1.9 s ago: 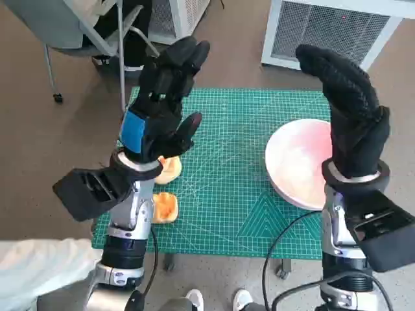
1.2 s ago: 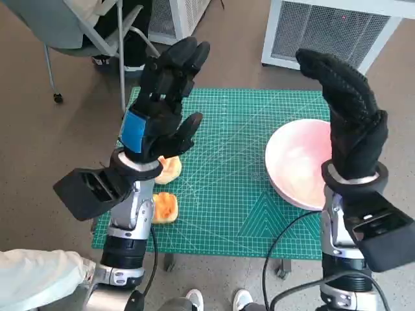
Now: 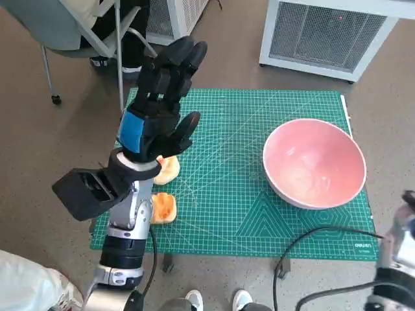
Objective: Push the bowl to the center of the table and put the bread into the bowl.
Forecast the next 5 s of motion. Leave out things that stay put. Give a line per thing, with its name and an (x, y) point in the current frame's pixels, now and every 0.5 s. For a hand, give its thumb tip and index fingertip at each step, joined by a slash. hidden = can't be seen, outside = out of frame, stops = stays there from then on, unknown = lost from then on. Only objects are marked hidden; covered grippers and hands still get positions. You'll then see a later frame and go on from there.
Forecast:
pink bowl: (315, 164) (315, 164) (315, 164) (307, 160) (298, 155) (283, 153) (262, 152) (251, 152) stops
hand on the left: (197, 114)/(191, 39) (195, 114)/(188, 38) (192, 113)/(185, 38) (186, 116)/(177, 40) (180, 118)/(169, 43) (174, 122)/(161, 47) (168, 123)/(153, 49) (161, 127)/(146, 55) (139, 145)/(135, 81) (125, 179)/(137, 125) (125, 211)/(146, 163)
hand on the right: outside outside (414, 155)/(411, 152) (397, 145)/(384, 142) (379, 135)/(356, 132) (357, 125)/(329, 122) (334, 115)/(306, 114) (327, 102)/(300, 102) (356, 69)/(312, 53) (373, 77)/(301, 32) (371, 98)/(286, 39)

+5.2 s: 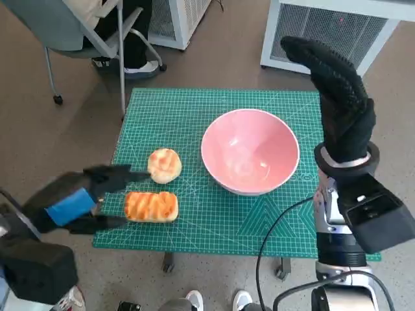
oblong ridged bread: (150, 207) (150, 207) (150, 207) (151, 208) (151, 210) (147, 219) (143, 208) (144, 191) (160, 161) (192, 101) (238, 94)
hand on the left: (126, 222)/(148, 176) (135, 223)/(157, 178) (145, 224)/(165, 180) (153, 226)/(171, 183) (154, 229)/(173, 192) (151, 234)/(169, 206) (147, 223)/(164, 198) (148, 207)/(163, 182) (164, 180)/(180, 153) (195, 127)/(215, 99) (239, 118)/(259, 97)
hand on the right: (370, 101)/(284, 41) (369, 101)/(284, 42) (367, 101)/(285, 43) (365, 101)/(285, 44) (362, 103)/(282, 45) (359, 103)/(279, 46) (357, 104)/(278, 49) (358, 108)/(280, 52) (361, 110)/(283, 53) (364, 111)/(287, 53) (372, 116)/(295, 53)

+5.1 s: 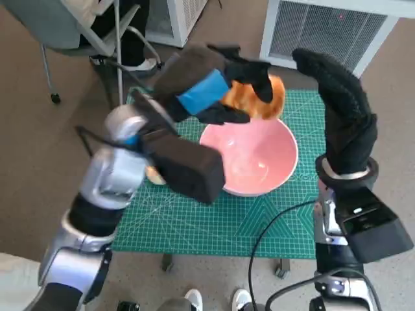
oblong ridged bread: (248, 96) (246, 116) (243, 136) (243, 150) (244, 159) (244, 164) stops
round bread bun: (163, 166) (163, 166) (163, 166) (163, 166) (163, 166) (163, 166) (163, 166) (163, 166) (163, 166) (167, 163) (172, 137)
hand on the left: (248, 119)/(268, 100) (241, 132)/(268, 103) (235, 144)/(268, 107) (211, 145)/(243, 98) (174, 137)/(200, 81) (154, 138)/(174, 80) (159, 155)/(179, 104) (163, 169)/(183, 129) (162, 174)/(175, 144) (165, 174)/(180, 144) (168, 153)/(184, 118)
hand on the right: (373, 117)/(296, 53) (379, 119)/(302, 54) (384, 121)/(308, 54) (388, 122)/(310, 54) (391, 122)/(311, 52) (392, 122)/(311, 52) (391, 123)/(310, 54) (391, 125)/(311, 55) (392, 126)/(312, 56) (390, 125)/(309, 56) (390, 124)/(309, 57)

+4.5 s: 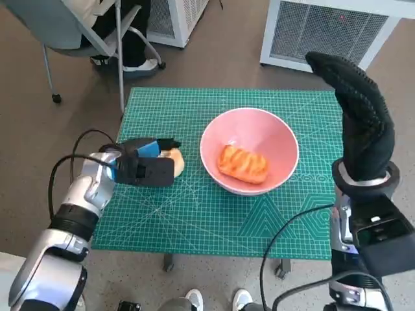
round bread bun: (167, 163) (172, 137) (182, 112) (216, 102) (246, 144) (240, 165) (239, 172) stops
hand on the left: (165, 174)/(180, 144) (168, 153)/(184, 118) (177, 132)/(196, 92) (208, 123)/(234, 79) (230, 161)/(270, 127) (233, 159)/(272, 111) (238, 126)/(254, 44) (232, 106)/(229, 11) (221, 105)/(210, 15) (212, 105)/(197, 20) (206, 105)/(191, 24)
hand on the right: (390, 125)/(309, 56) (390, 124)/(309, 57) (390, 124)/(308, 57) (389, 125)/(307, 58) (391, 126)/(308, 58) (403, 127)/(316, 56) (411, 119)/(322, 48) (414, 111)/(323, 41) (414, 106)/(322, 35) (410, 103)/(318, 32) (401, 105)/(311, 34)

